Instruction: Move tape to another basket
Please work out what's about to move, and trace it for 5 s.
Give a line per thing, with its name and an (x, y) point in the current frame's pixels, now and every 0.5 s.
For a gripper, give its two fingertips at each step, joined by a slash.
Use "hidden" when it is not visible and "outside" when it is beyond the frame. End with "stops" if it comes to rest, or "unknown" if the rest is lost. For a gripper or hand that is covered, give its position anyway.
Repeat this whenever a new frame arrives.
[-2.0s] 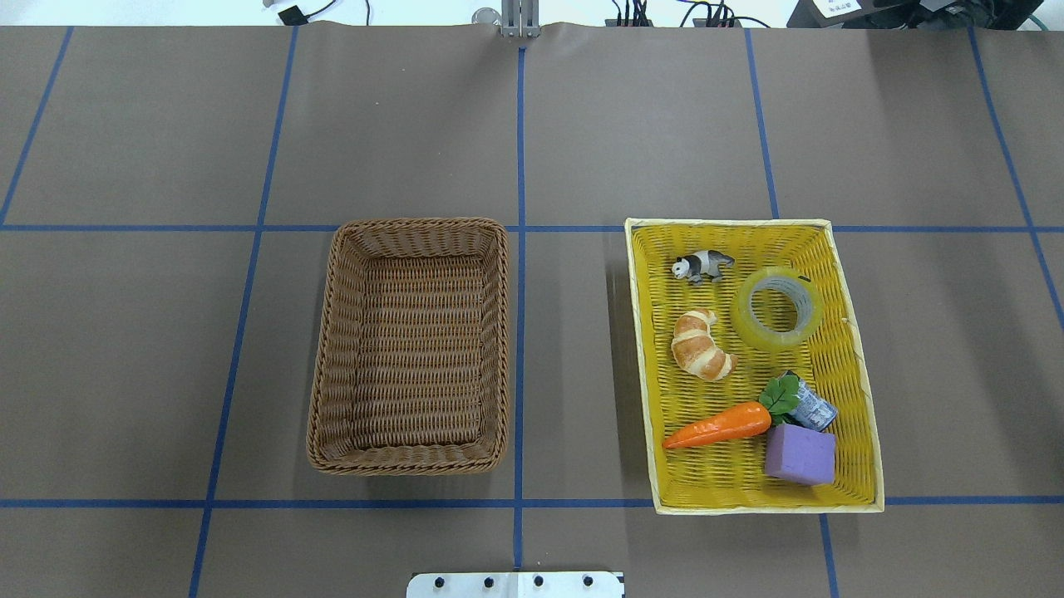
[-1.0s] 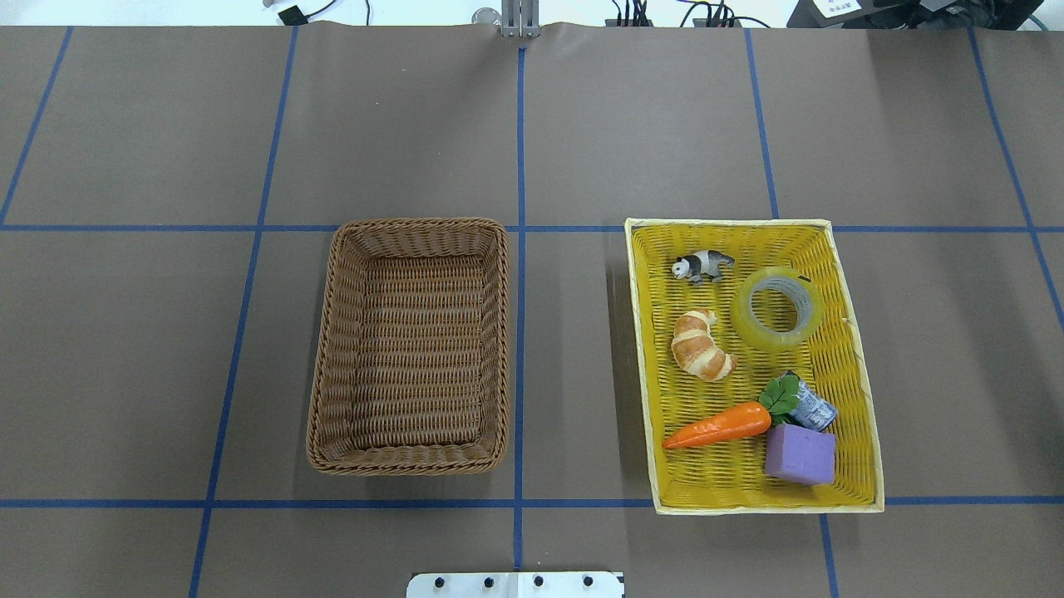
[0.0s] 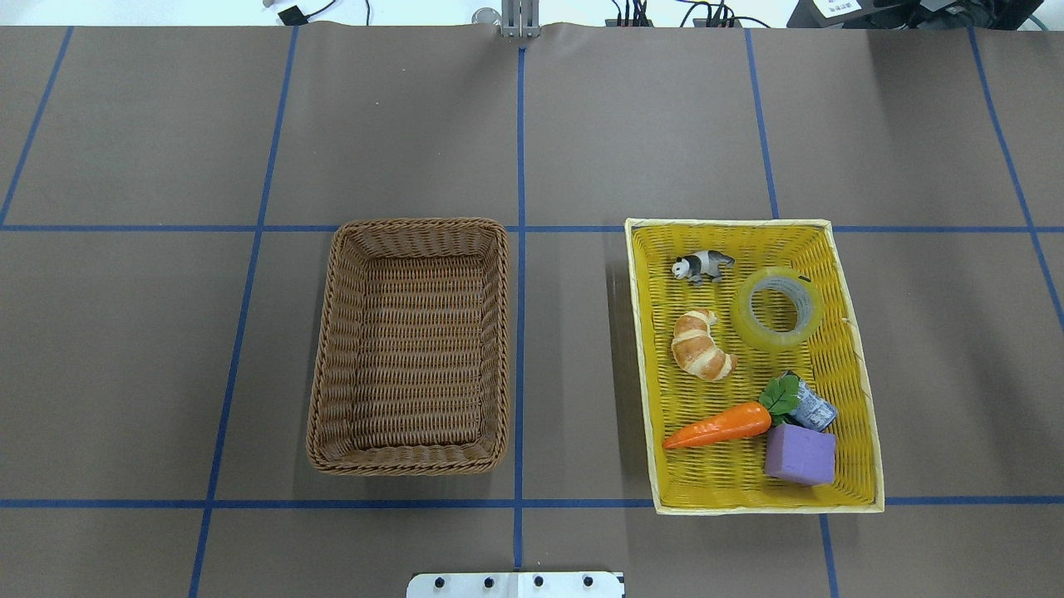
yellow tape roll: (776, 307) (776, 307) (776, 307) (776, 307) (776, 307) (781, 277) (825, 185) (781, 137) (709, 142) (595, 156) (498, 169)
robot's left gripper: outside outside outside outside outside outside outside outside (8, 54)/(51, 81) (165, 55)/(203, 73) (276, 86)/(313, 96)
robot's right gripper: outside (912, 199)/(961, 169) (821, 259)/(864, 222) (784, 282)/(824, 244) (774, 295)/(804, 265) (793, 267)/(803, 258) (838, 172)/(850, 164) (802, 126)/(816, 121) (731, 137)/(744, 133) (615, 152)/(629, 148) (526, 166)/(542, 163)

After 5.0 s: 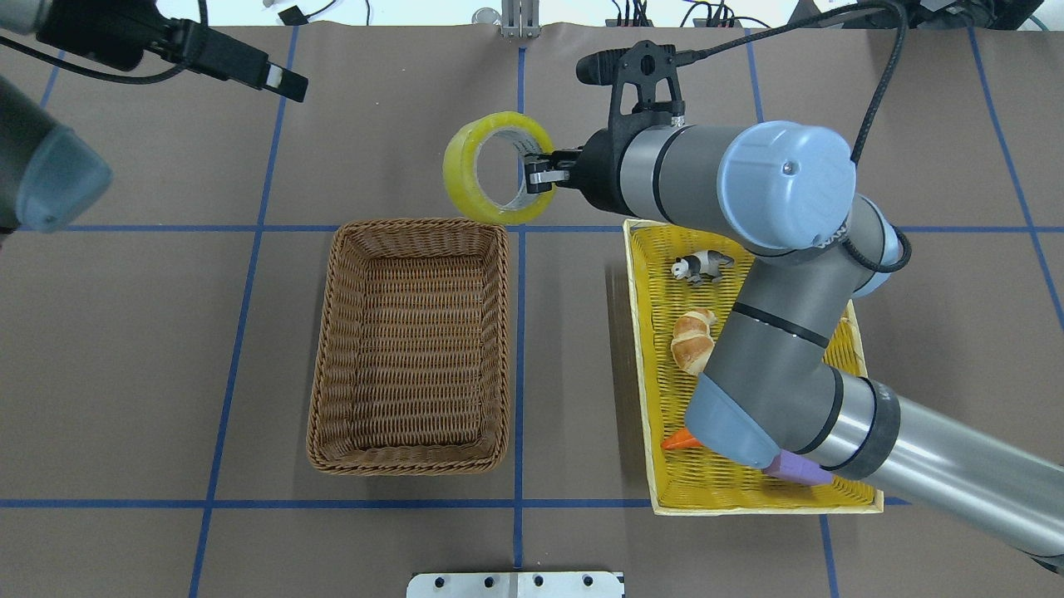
yellow tape roll: (500, 168) (473, 181) (445, 194) (439, 201) (437, 214) (434, 215) (429, 223) (421, 244) (434, 273) (439, 296) (412, 302)
robot's left gripper: (268, 82)/(305, 93) (340, 127)/(379, 135) (367, 153)/(405, 161) (375, 164)/(412, 173) (390, 177)/(418, 182) (392, 179)/(416, 183) (383, 188)/(406, 191) (369, 218)/(393, 212) (401, 267)/(422, 258) (402, 289)/(420, 281) (372, 285)/(401, 279)
robot's right gripper: (531, 165)/(547, 162) (494, 176)/(510, 173) (475, 188)/(491, 185) (467, 192)/(484, 188) (448, 196)/(488, 187) (457, 205)/(527, 191) (588, 149)/(655, 145) (788, 101)/(852, 95) (986, 103)/(1050, 89) (1062, 114)/outside outside

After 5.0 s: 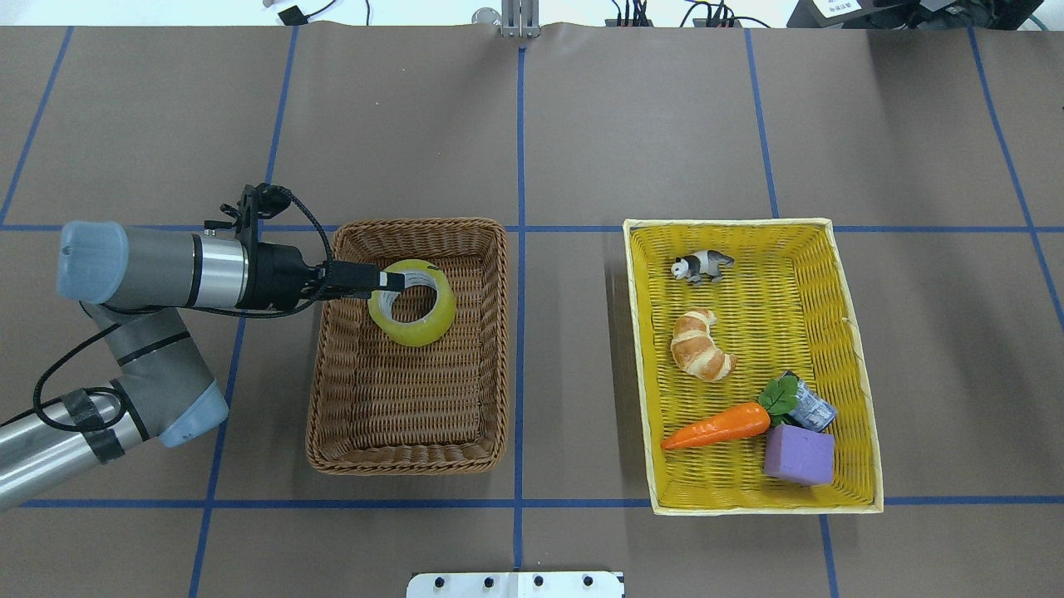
robot's left gripper: (376, 288)/(403, 281) (310, 207)/(339, 202) (171, 104)/(212, 110) outside/(3, 89) outside outside outside outside outside outside outside

